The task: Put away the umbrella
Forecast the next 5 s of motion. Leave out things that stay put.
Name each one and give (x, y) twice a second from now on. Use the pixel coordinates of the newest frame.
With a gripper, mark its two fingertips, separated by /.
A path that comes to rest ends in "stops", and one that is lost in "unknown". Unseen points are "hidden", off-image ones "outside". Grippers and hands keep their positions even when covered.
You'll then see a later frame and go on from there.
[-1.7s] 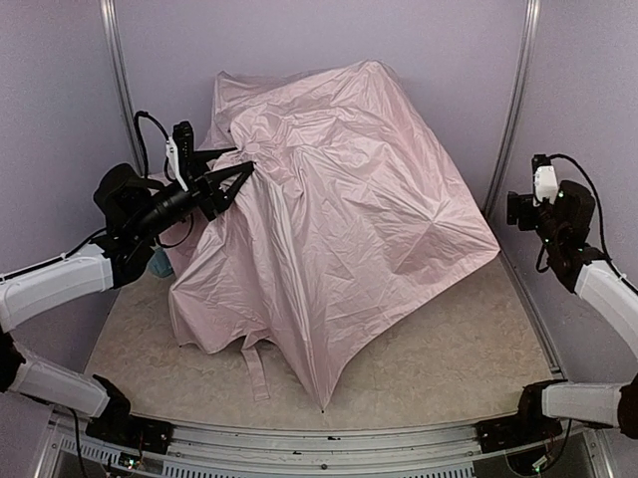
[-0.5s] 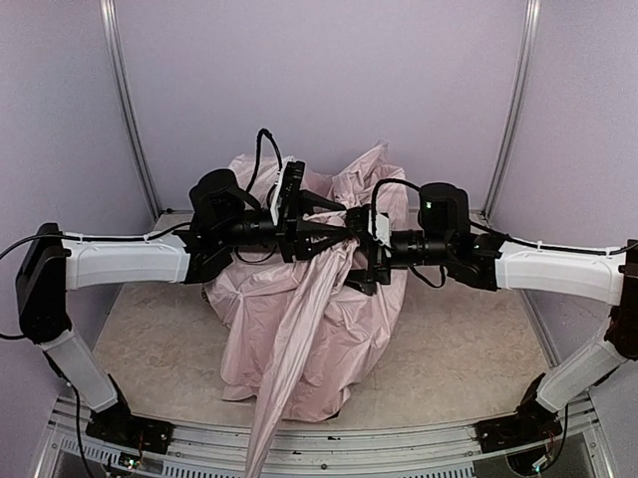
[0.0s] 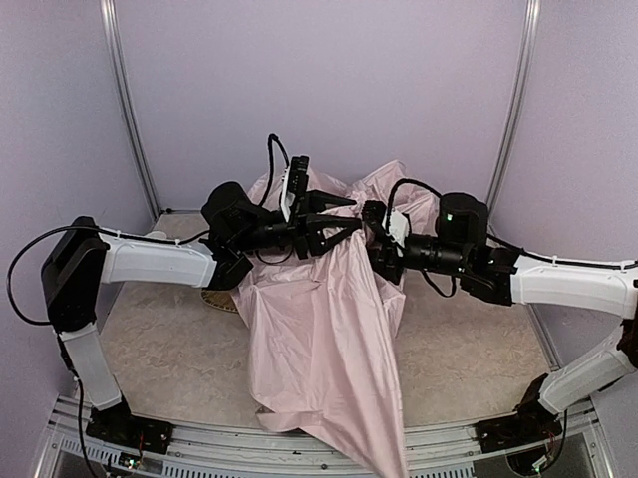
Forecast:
pink folding umbrella: (327, 304) (338, 328) (341, 311) (337, 293) (341, 278) (337, 272) (337, 271) (337, 269) (334, 266) (342, 264) (360, 266)
robot's left gripper: (360, 208)/(360, 224) (355, 235)/(360, 241) (327, 231)/(337, 235) (324, 239)/(335, 241) (323, 239)/(335, 239) (315, 236)/(328, 236) (313, 236)/(326, 235) (312, 235)/(325, 235) (312, 237)/(325, 236) (324, 244)/(336, 242) (351, 254)/(364, 254)
robot's right gripper: (343, 250)/(350, 230) (364, 259)/(371, 245) (360, 260)/(370, 245) (348, 217)/(365, 197) (410, 176)/(434, 151) (404, 212)/(420, 190) (408, 226)/(421, 200) (415, 235)/(427, 206) (404, 240)/(409, 232) (362, 199)/(363, 199) (372, 173)/(372, 173)

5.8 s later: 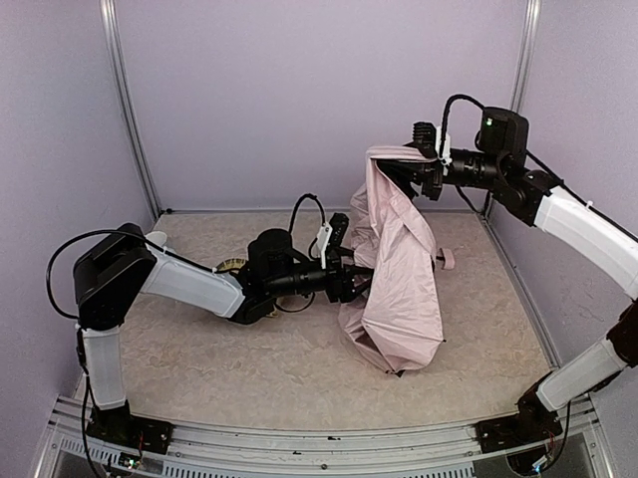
pink folding umbrella: (393, 269) (366, 294) (339, 320) (327, 331) (327, 332) (327, 332) (327, 331) stops
robot's left gripper: (370, 259)/(382, 274) (315, 293)/(330, 316) (297, 260)/(305, 288) (313, 216)/(322, 236) (331, 271)/(340, 287) (322, 283)/(334, 297) (306, 241)/(325, 261) (303, 251)/(322, 272) (295, 231)/(311, 251) (306, 263)/(311, 295) (318, 262)/(318, 291)
robot's right gripper: (380, 160)/(381, 155) (367, 264)/(366, 256) (359, 283)/(359, 272) (380, 252)/(382, 231) (345, 275)/(349, 264) (352, 287)/(359, 278) (355, 319)/(363, 307) (349, 339)/(349, 339) (346, 301)/(346, 301) (326, 246)/(326, 246) (319, 251)/(319, 251)

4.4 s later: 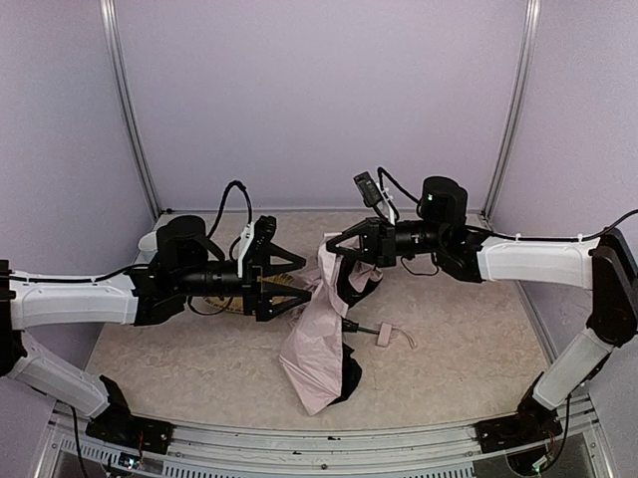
pink folding umbrella: (329, 327) (329, 327) (329, 325) (326, 327) (326, 327) (337, 284) (365, 215) (383, 202) (396, 195) (398, 193) (374, 209)
robot's left gripper: (304, 261)/(309, 294) (317, 261)/(318, 292) (326, 276)/(326, 277) (283, 264)/(283, 265) (278, 273)/(278, 274) (276, 278)/(276, 279) (299, 313)/(299, 314) (310, 303)/(310, 304) (307, 291)/(307, 296) (276, 236)/(283, 285) (344, 222)/(352, 238)
robot's right gripper: (328, 245)/(328, 245) (319, 252)/(319, 252) (318, 248)/(318, 246) (353, 298)/(364, 278) (355, 339)/(361, 322) (364, 321)/(364, 320) (401, 232)/(402, 231) (418, 225)/(418, 224) (440, 205)/(441, 203) (435, 202)/(436, 201) (389, 232)/(390, 231)

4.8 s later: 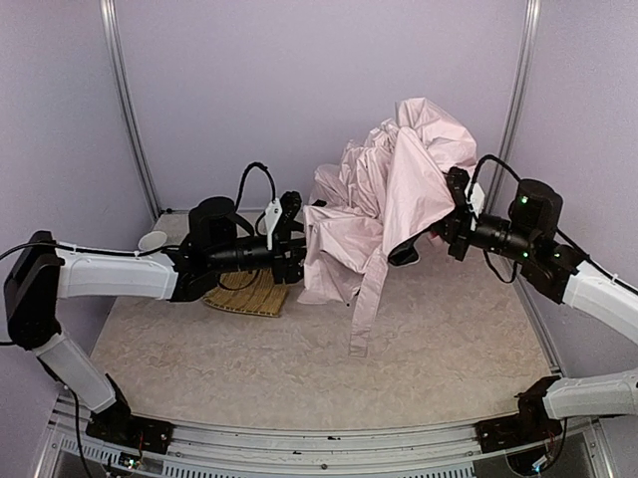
pink folding umbrella: (385, 203) (349, 223) (370, 207) (379, 171) (363, 166) (368, 149) (386, 146) (396, 157) (363, 214) (342, 290) (334, 334)
robot's left gripper: (322, 234)/(331, 255) (360, 199)/(367, 208) (300, 205)/(322, 222) (277, 255)/(289, 276) (358, 278)/(353, 315) (366, 303)/(360, 333) (339, 311)/(339, 312) (309, 291)/(309, 292) (306, 258)/(306, 259) (332, 249)/(332, 249) (348, 279)/(348, 279)
robot's right gripper: (417, 210)/(418, 209) (362, 243)/(362, 242) (400, 215)/(401, 214) (414, 175)/(415, 173) (401, 169)/(402, 167) (401, 160)/(402, 159) (418, 157)/(419, 155) (434, 162)/(435, 161) (389, 232)/(389, 230) (371, 337)/(371, 335) (372, 382)/(371, 381)

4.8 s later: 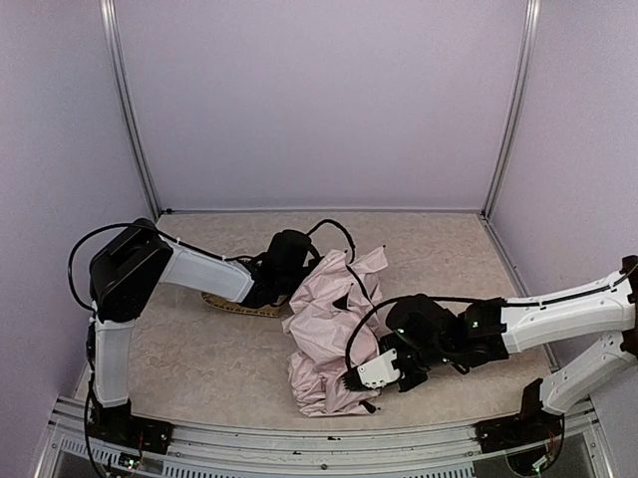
pink folding umbrella: (335, 333) (332, 337) (330, 337) (330, 335) (332, 328) (336, 313) (337, 310) (337, 310) (337, 307) (335, 317) (334, 318)
robot's left gripper: (353, 281)/(353, 282) (327, 232)/(339, 260) (265, 177)/(295, 202) (314, 322)/(312, 373) (324, 342)/(324, 373) (324, 345)/(324, 350) (323, 344)/(324, 347) (323, 346)/(323, 348) (318, 335)/(318, 347) (313, 328)/(312, 364) (327, 340)/(327, 355)
robot's right gripper: (371, 369)/(371, 368) (370, 383)/(369, 381) (369, 379)/(369, 377) (367, 375)/(367, 374) (366, 373)/(365, 371) (371, 371)/(368, 350) (360, 362)/(360, 311) (347, 359)/(343, 317) (342, 349)/(342, 340) (341, 360)/(341, 356) (340, 365)/(339, 361)

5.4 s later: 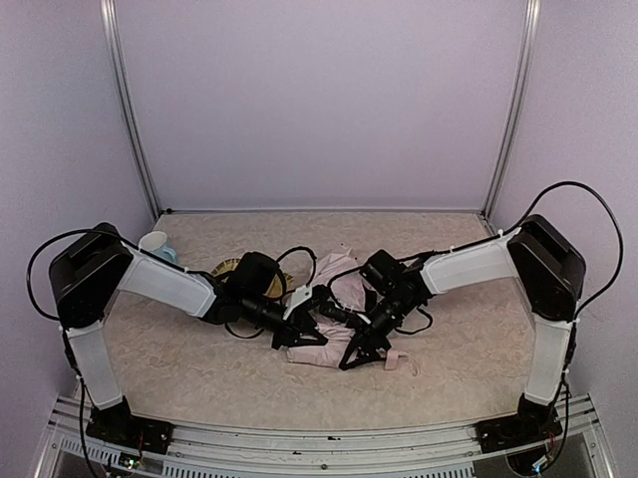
pink folding umbrella: (334, 317) (329, 307) (325, 304) (323, 300) (326, 308) (335, 322) (340, 327) (348, 322) (359, 314) (358, 308) (356, 308)
robot's left gripper: (325, 338)/(325, 341) (323, 332)/(323, 333) (320, 328)/(320, 328) (319, 327)/(319, 327) (297, 293)/(298, 306) (311, 337)/(307, 368) (327, 346)/(324, 374) (326, 348)/(325, 368) (333, 343)/(333, 352) (334, 342)/(334, 347) (333, 342)/(333, 345)
robot's right gripper: (342, 366)/(340, 353) (353, 336)/(359, 304) (340, 360)/(340, 322) (333, 344)/(333, 328) (336, 347)/(337, 335) (343, 372)/(342, 365) (343, 365)/(343, 362) (344, 364)/(343, 362) (355, 332)/(358, 315) (350, 362)/(354, 317) (348, 355)/(349, 329)

